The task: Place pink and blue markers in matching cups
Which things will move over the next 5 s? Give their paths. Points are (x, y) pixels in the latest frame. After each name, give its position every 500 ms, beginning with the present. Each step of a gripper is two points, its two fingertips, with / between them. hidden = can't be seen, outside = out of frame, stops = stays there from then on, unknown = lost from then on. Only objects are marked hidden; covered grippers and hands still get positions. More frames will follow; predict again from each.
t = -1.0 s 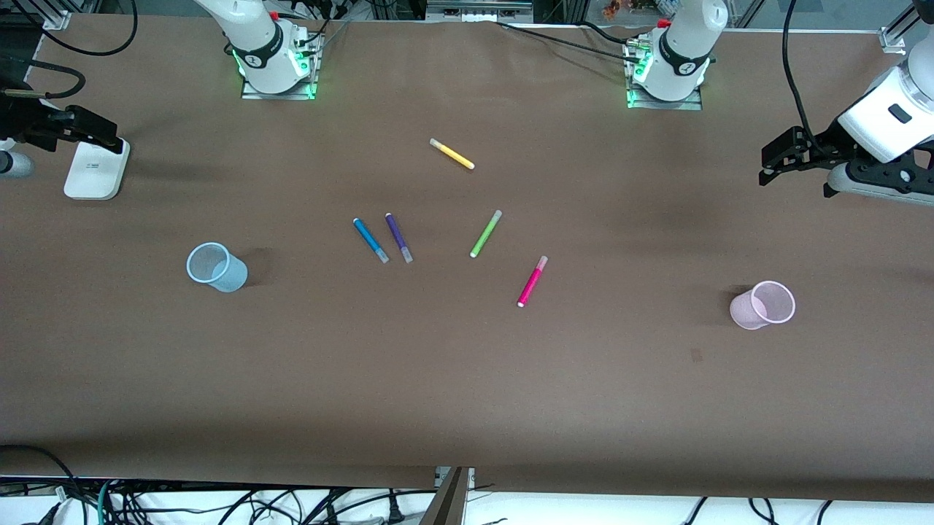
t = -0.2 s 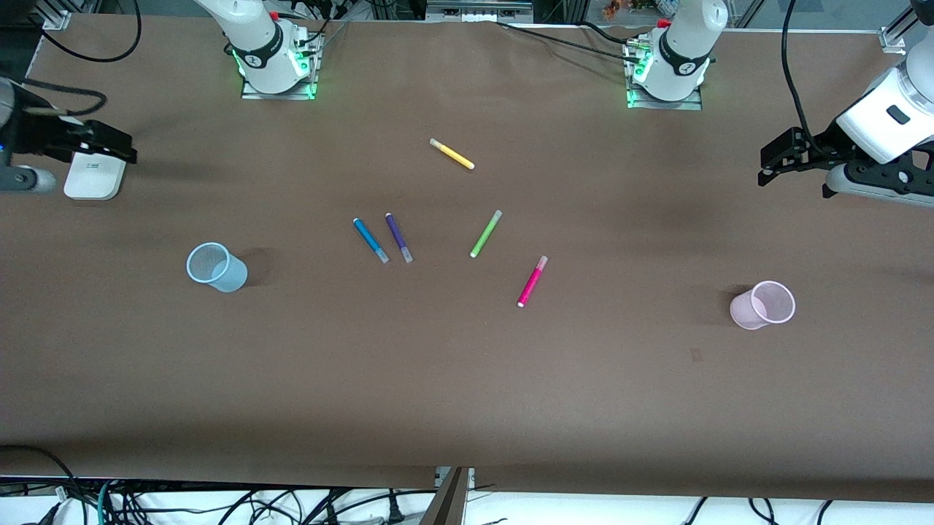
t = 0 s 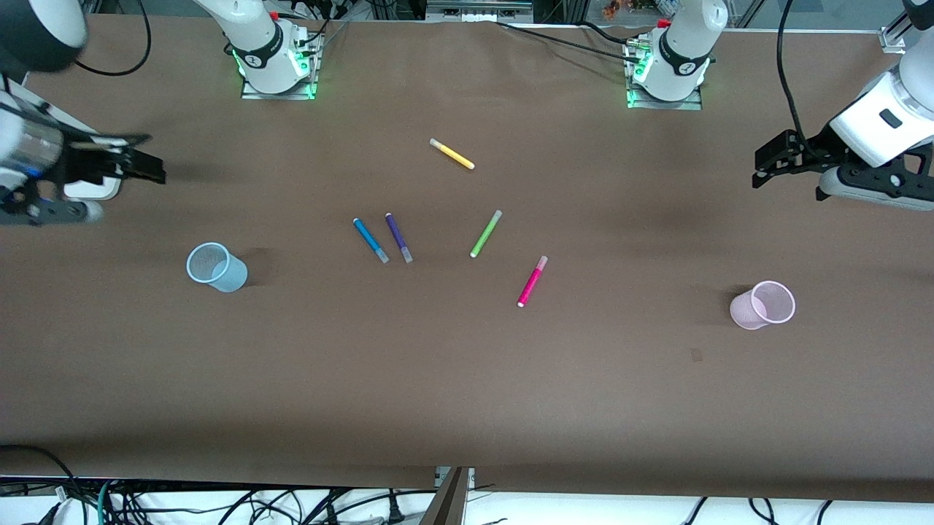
blue marker: (371, 241) (371, 241) (371, 241) hidden hidden hidden hidden hidden hidden hidden (203, 260)
pink marker: (533, 281) (533, 281) (533, 281) (533, 281) (533, 281) (533, 281) (545, 288) (617, 281) (728, 288) hidden hidden
robot's left gripper: (755, 183)/(814, 195) (665, 223)/(716, 239) (573, 264)/(614, 280) (531, 267)/(568, 281) (527, 264)/(562, 277) (531, 264)/(550, 271) (541, 270)/(548, 272) (617, 252)/(625, 255) (747, 262)/(755, 268) (840, 281)/(847, 289) (831, 280)/(837, 287)
robot's right gripper: (104, 179)/(161, 178) (196, 223)/(245, 215) (292, 251)/(333, 236) (338, 269)/(375, 252) (354, 269)/(388, 251) (357, 265)/(390, 247) (365, 262)/(384, 251) (375, 260)/(380, 257) (318, 279)/(324, 274) (246, 269)/(250, 261) (210, 263)/(211, 255)

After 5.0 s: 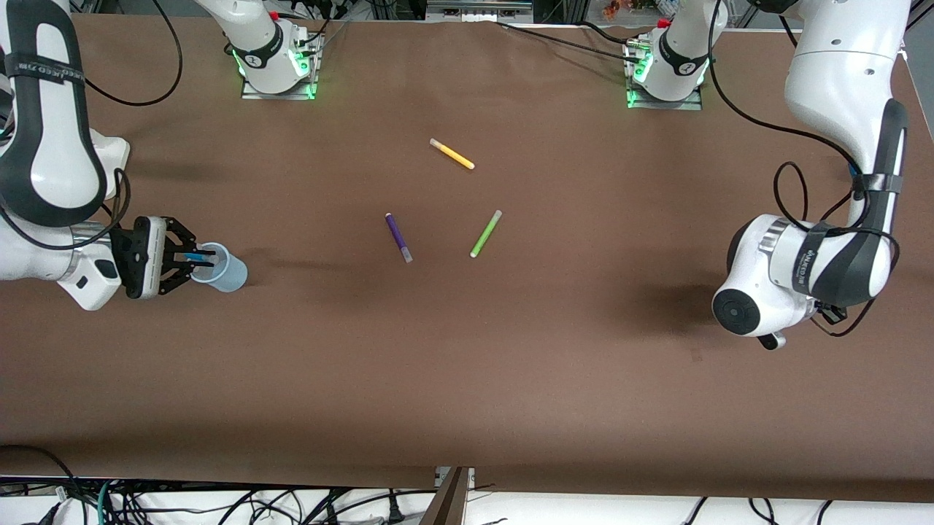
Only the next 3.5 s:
blue marker: (203, 260) (213, 264) (213, 264) (217, 265) stops
robot's left gripper: (831, 280)/(837, 287) (817, 279)/(823, 286) (808, 277)/(821, 296) (783, 264)/(825, 301) (766, 242)/(825, 261) (761, 222)/(820, 235) (765, 200)/(825, 212) (768, 193)/(827, 206)
robot's right gripper: (210, 263)/(211, 255) (219, 266)/(218, 258) (217, 262)/(215, 253) (193, 281)/(196, 248) (153, 279)/(174, 242) (134, 249)/(180, 232) (118, 180)/(173, 176) (69, 138)/(131, 138)

